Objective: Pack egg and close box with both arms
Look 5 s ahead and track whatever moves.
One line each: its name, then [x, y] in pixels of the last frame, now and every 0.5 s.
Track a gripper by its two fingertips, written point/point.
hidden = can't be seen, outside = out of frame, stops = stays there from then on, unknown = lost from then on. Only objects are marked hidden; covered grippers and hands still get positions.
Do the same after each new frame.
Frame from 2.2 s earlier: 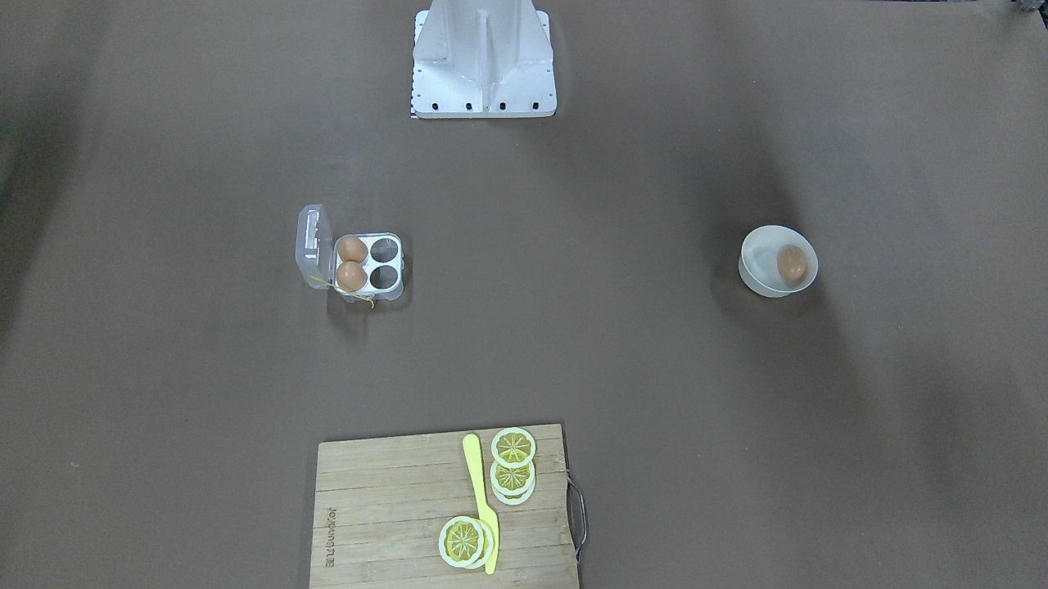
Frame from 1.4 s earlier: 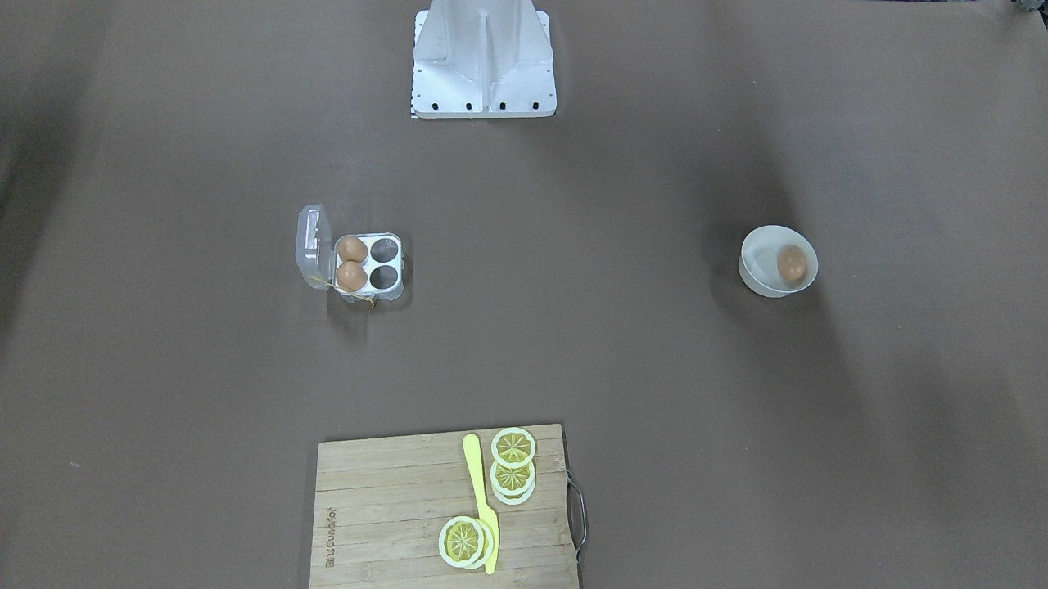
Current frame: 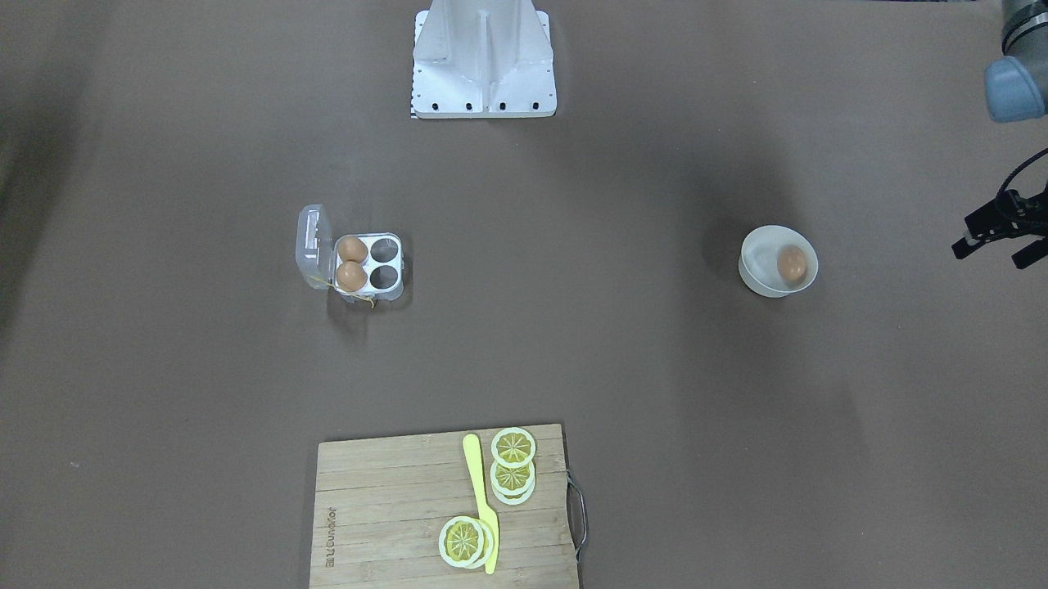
robot's left gripper: [1012, 264]/[955, 255] [934, 274]/[879, 269] [867, 274]/[813, 274] [832, 272]/[779, 271] [816, 270]/[763, 269] [815, 269]/[762, 268] [819, 265]/[767, 263] [808, 264]/[756, 262] stops

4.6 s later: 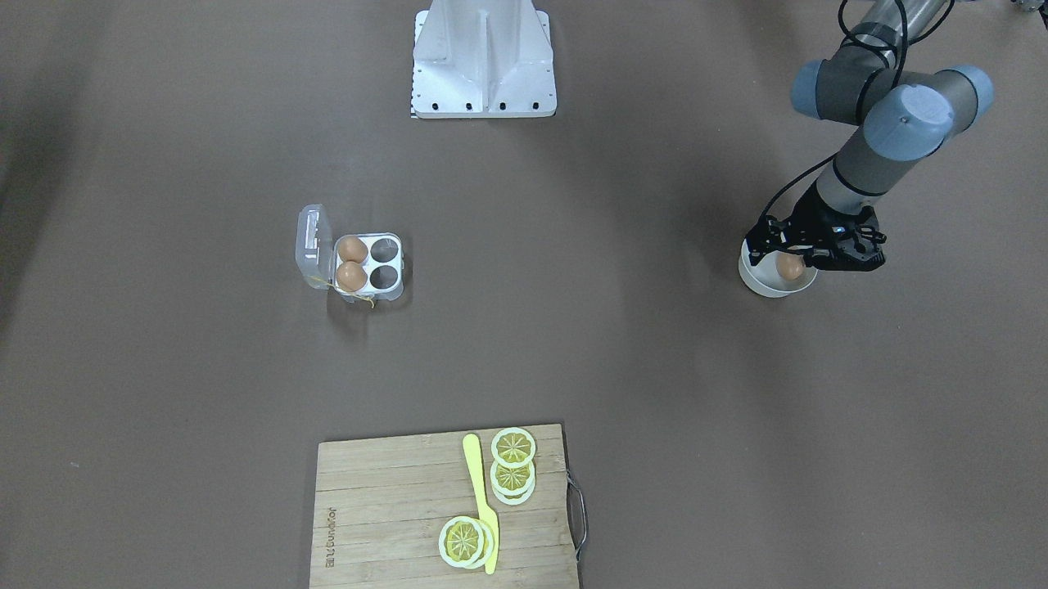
brown egg: [789, 263] [780, 263] [770, 263] [766, 263] [766, 263] [765, 261] [762, 256] [757, 253] [742, 259] [728, 264] [683, 259]
robot's left gripper: [804, 264]/[753, 262] [802, 264]/[752, 262] [794, 265]/[752, 264] [789, 265]/[748, 263] [785, 264]/[747, 262] [777, 263]/[751, 262] [773, 262]/[748, 260] [770, 251]/[744, 248] [783, 246]/[757, 243] [754, 255]/[726, 252] [699, 273]/[670, 268]

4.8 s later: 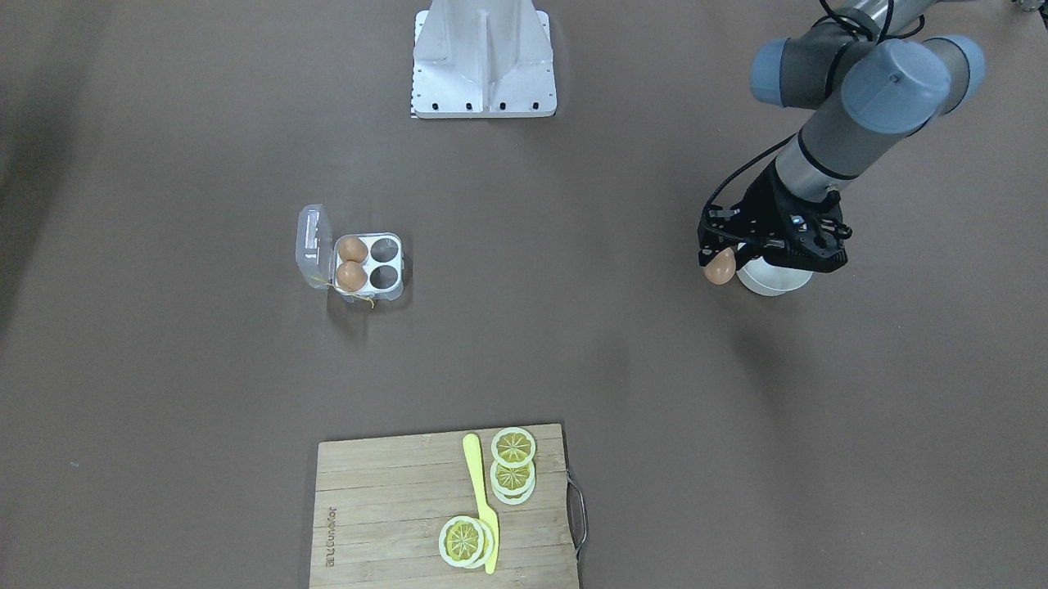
brown egg: [720, 267] [644, 251] [570, 236] [520, 229] [471, 221] [426, 218] [392, 223] [372, 224] [369, 234] [375, 249] [381, 264]
robot's left gripper: [731, 266]/[703, 262] [663, 266]/[634, 260] [583, 239]/[554, 231] [523, 224]/[494, 216] [475, 223]/[447, 215] [432, 221]/[402, 213] [407, 229]/[378, 220] [386, 230]/[357, 221] [381, 238]/[352, 229] [393, 261]/[364, 252] [399, 273]/[370, 264]

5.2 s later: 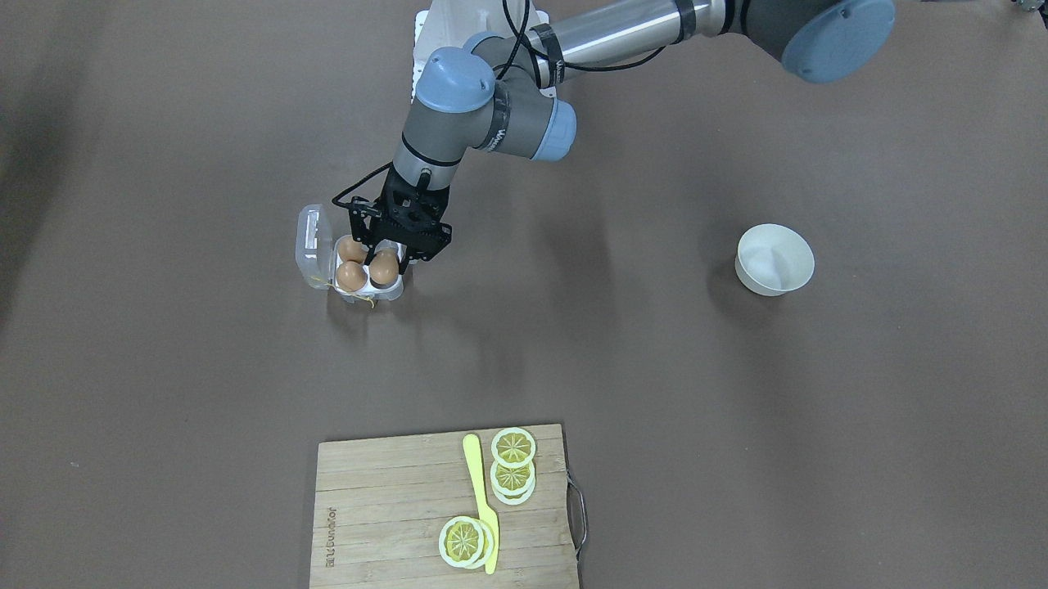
robot's left gripper: [399, 272]/[370, 263] [398, 267]/[368, 259] [400, 263]/[360, 251] [410, 256]/[359, 237] [485, 258]/[431, 236] [578, 249]/[521, 223] [707, 258]/[648, 230] [839, 250]/[778, 224] [932, 231]/[870, 207] [989, 233]/[929, 211] [1046, 224]/[990, 203]

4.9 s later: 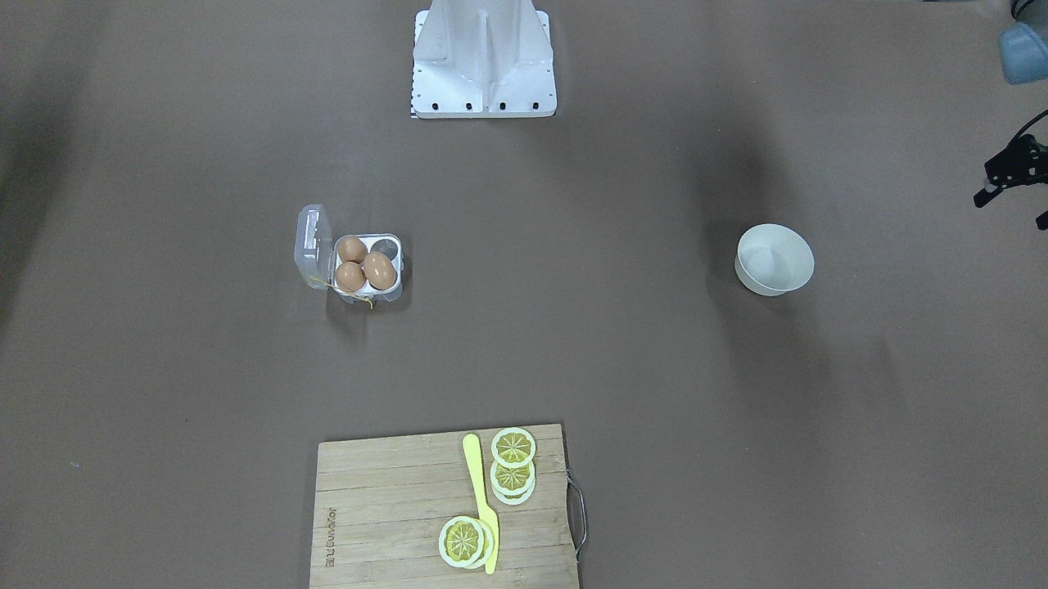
robot's left gripper: [1036, 226]/[978, 205] outside/[1041, 206] outside outside outside outside outside outside stops
robot's right gripper: outside outside outside outside outside [61, 295]/[60, 296] [146, 288]/[145, 289] [222, 274]/[221, 275] [268, 267]/[266, 268] [299, 262]/[297, 263] [323, 260]/[322, 261]

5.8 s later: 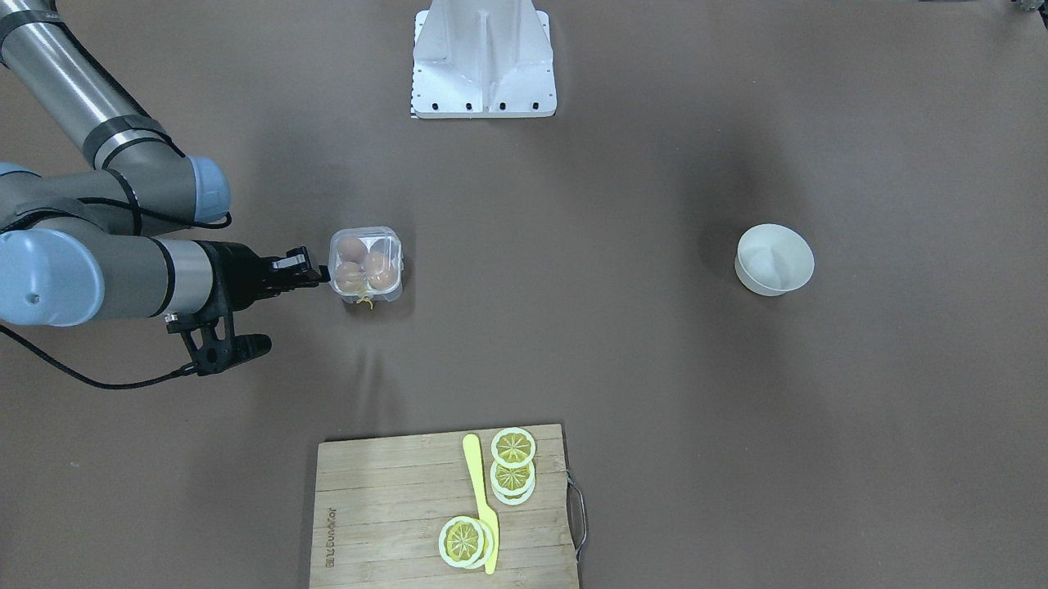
robot's right gripper: [327, 275]/[321, 278] [274, 296]/[237, 312] [164, 324]/[115, 338] [15, 339]/outside outside outside outside outside outside outside outside

